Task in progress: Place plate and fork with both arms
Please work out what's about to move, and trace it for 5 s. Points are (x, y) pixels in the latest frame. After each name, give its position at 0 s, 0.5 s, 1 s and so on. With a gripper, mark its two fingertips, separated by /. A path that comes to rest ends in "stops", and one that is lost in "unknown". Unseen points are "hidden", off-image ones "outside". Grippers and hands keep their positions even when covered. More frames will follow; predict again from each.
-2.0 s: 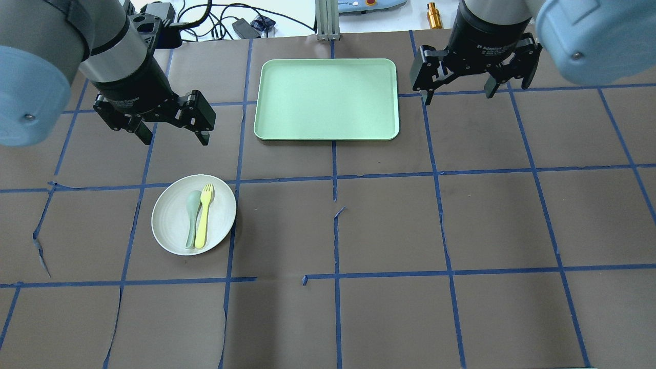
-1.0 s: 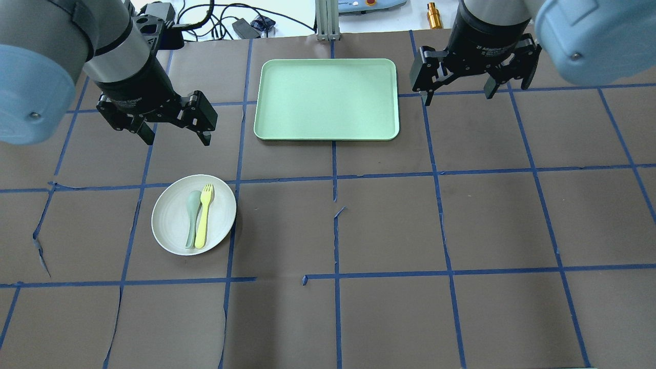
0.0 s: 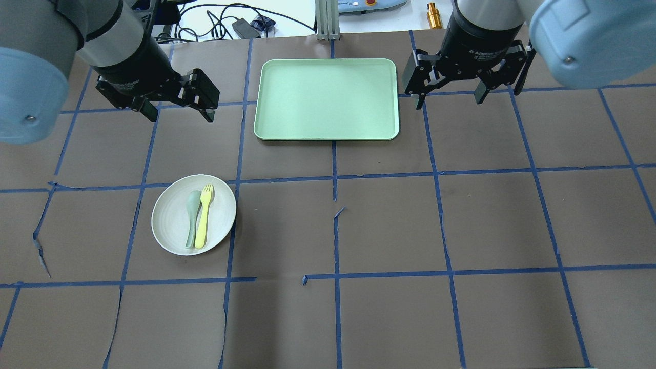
robot's left gripper: (159, 118)/(210, 118) (159, 120)/(211, 120) (159, 122)/(211, 122) (160, 124)/(211, 123) (142, 135)/(191, 135) (117, 163)/(159, 163) (128, 193)/(162, 193) (142, 209)/(167, 209) (146, 216)/(165, 216) (146, 221)/(161, 221) (153, 221)/(156, 221)

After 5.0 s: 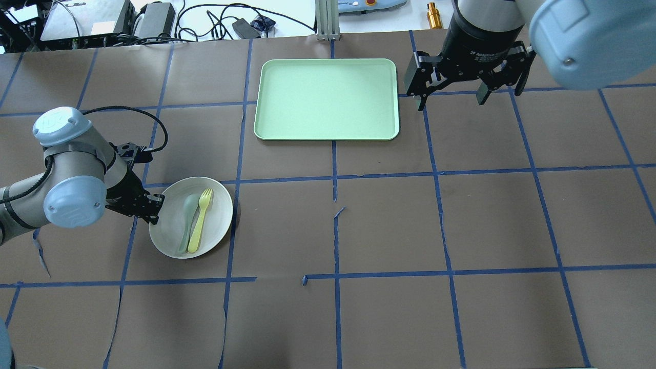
white round plate: (191, 217) (205, 207) (210, 188) (216, 165) (249, 129) (283, 101) (310, 92) (320, 93) stops
yellow plastic fork: (200, 220) (214, 210) (219, 192) (226, 168) (255, 133) (289, 105) (316, 96) (325, 98) stops
pale green spoon: (189, 221) (202, 212) (207, 194) (213, 170) (244, 136) (278, 108) (305, 100) (315, 100) stops
robot's left gripper: (154, 220)/(156, 220) (167, 209)/(169, 208) (171, 193)/(173, 193) (179, 170)/(180, 169) (210, 135)/(211, 135) (244, 106)/(246, 106) (276, 100)/(277, 99) (287, 103)/(288, 102) (289, 103)/(290, 102) (285, 99)/(295, 95) (268, 99)/(291, 90)

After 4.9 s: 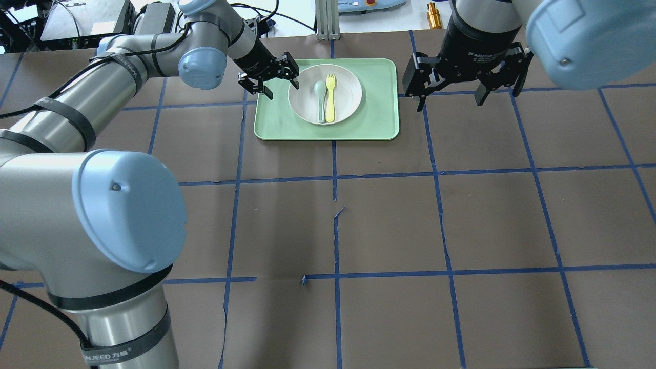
robot's left gripper: (273, 97)/(295, 88) (231, 110)/(265, 102) (191, 111)/(235, 106) (161, 121)/(215, 117) (168, 131)/(222, 129) (173, 133)/(226, 132) stops
robot's right gripper: (421, 106)/(476, 101) (421, 106)/(476, 101) (421, 106)/(476, 101) (421, 107)/(476, 102) (421, 107)/(476, 102) (420, 107)/(475, 102) (421, 107)/(475, 102) (415, 104)/(469, 99) (367, 98)/(411, 92) (322, 83)/(358, 84) (311, 89)/(343, 91)

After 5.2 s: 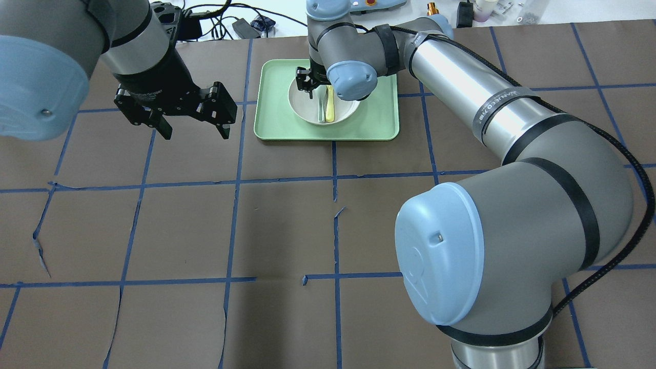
robot's right gripper: (313, 93)/(344, 94) (322, 104)/(335, 105) (322, 102)/(336, 102) (324, 105)/(337, 106) (326, 106)/(339, 106) (327, 104)/(340, 105) (329, 106)/(342, 107) (331, 107)/(341, 108) (334, 108)/(339, 108) (331, 107)/(339, 107) (326, 105)/(343, 105)

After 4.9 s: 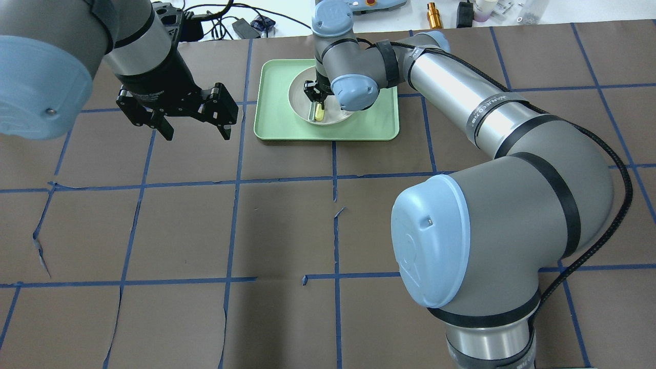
yellow plastic fork: (323, 97) (323, 97) (323, 97) (324, 97) (327, 98) (329, 98) (340, 94) (357, 85) (369, 88) (380, 97) (382, 99)
robot's right gripper: (326, 105)/(343, 106) (324, 101)/(343, 102) (318, 102)/(344, 104) (320, 107)/(344, 110) (323, 108)/(345, 110) (328, 111)/(340, 111) (329, 107)/(339, 107) (343, 92)/(353, 92) (373, 100)/(384, 99) (375, 109)/(387, 109) (369, 100)/(400, 98)

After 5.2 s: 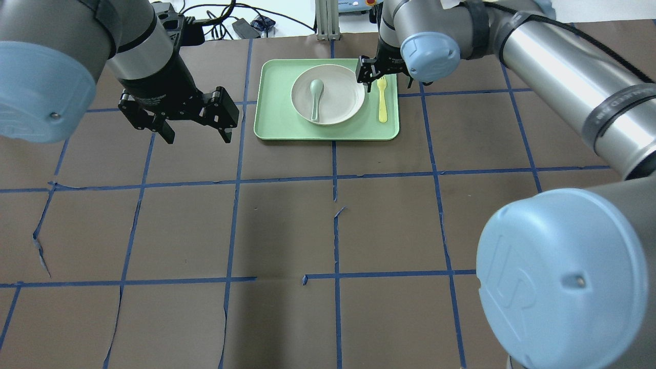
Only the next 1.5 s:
robot's right gripper: (370, 91)/(406, 88) (388, 92)/(432, 88) (416, 116)/(467, 111) (420, 132)/(475, 127)

